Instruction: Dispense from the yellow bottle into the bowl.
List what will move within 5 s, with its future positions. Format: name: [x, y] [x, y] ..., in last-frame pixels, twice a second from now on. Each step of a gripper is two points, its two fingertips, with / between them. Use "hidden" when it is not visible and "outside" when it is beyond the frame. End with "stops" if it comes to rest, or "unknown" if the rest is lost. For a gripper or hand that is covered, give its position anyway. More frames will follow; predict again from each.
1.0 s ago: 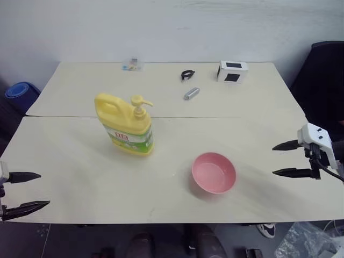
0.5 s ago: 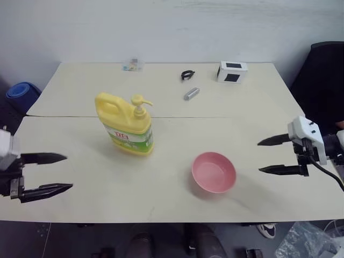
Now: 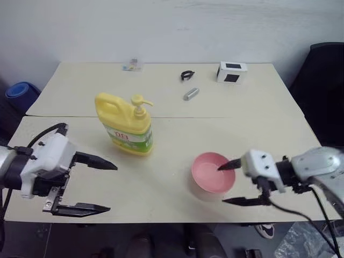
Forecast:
pink bowl: [213, 173] [213, 173] [213, 172] [211, 168] [190, 126] [171, 109] [165, 103] [167, 105] [166, 106] [165, 107] [164, 109]
left gripper: [118, 169]/[111, 209] [131, 168]/[126, 209] [139, 166]/[135, 206] [135, 152]/[134, 191] [117, 94]/[123, 121] [130, 84]/[131, 88] [133, 88]/[134, 92] [141, 89]/[142, 94] [140, 87]/[141, 91] [141, 89]/[141, 94] [141, 92]/[142, 97]
right gripper: [217, 169]/[221, 200] [210, 180]/[212, 199] [206, 187]/[206, 195] [206, 183]/[204, 187] [193, 139]/[192, 144] [178, 120]/[177, 126] [174, 115]/[174, 121] [177, 119]/[177, 125] [177, 119]/[177, 126] [176, 120]/[176, 126] [174, 121]/[174, 127]

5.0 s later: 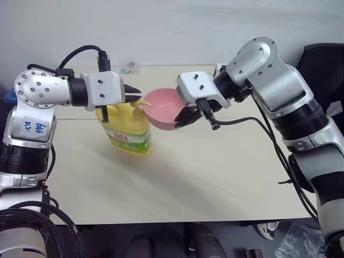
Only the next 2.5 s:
pink bowl: [164, 109] [164, 111] [162, 113] [182, 135] [190, 144] [192, 148]
left gripper: [141, 92]/[142, 97] [143, 96]/[143, 101] [121, 56]/[130, 75] [75, 108]/[86, 140] [55, 161]/[63, 191] [26, 150]/[35, 175]
right gripper: [174, 121]/[174, 127] [173, 122]/[173, 128] [173, 125]/[173, 131] [186, 149]/[185, 154] [203, 146]/[204, 156] [231, 122]/[233, 146]

